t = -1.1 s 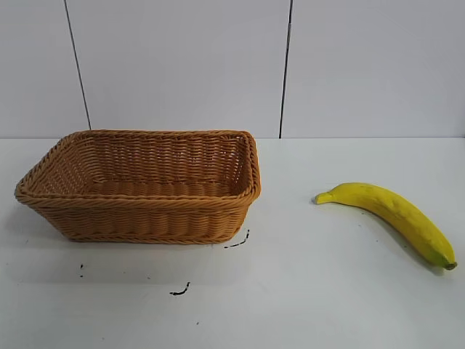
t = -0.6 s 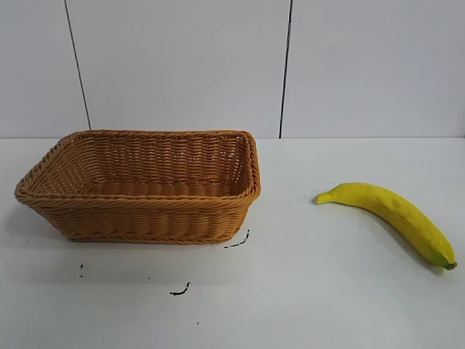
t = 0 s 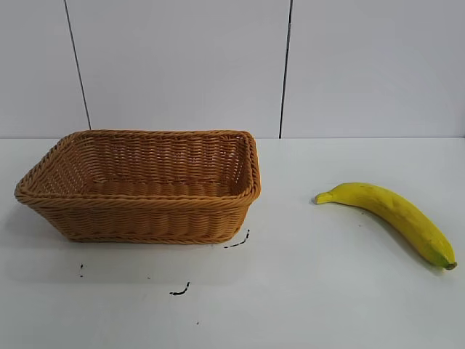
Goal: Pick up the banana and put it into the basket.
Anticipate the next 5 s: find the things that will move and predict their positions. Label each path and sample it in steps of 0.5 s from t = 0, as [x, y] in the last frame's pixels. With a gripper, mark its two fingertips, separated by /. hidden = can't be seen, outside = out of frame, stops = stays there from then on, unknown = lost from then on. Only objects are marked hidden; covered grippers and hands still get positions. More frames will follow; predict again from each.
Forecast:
yellow banana: [395, 213] [395, 213] [395, 213] [395, 213] [395, 213] [396, 213] [403, 193] [398, 121] [321, 79] [219, 82] [146, 99]
black robot gripper: outside outside outside [375, 211]/[433, 197] [368, 210]/[425, 197] [369, 226]/[420, 215] [394, 206]/[423, 194] [389, 135]/[419, 123] [313, 93]/[343, 79] [216, 97]/[230, 85] [147, 116]/[132, 108]

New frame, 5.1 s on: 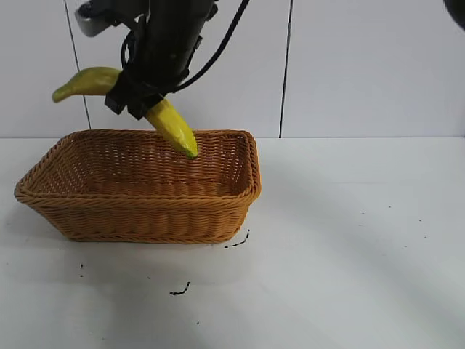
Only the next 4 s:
yellow banana: [134, 102] [141, 146] [146, 172] [140, 177] [134, 179] stops
black robot gripper: [136, 119]/[116, 112] [146, 161]/[125, 157] [142, 172]/[126, 167] [155, 132]/[183, 126] [210, 97]/[271, 93] [318, 92]/[378, 94] [351, 89]/[415, 94] [409, 118]/[448, 121] [456, 145]/[464, 147]

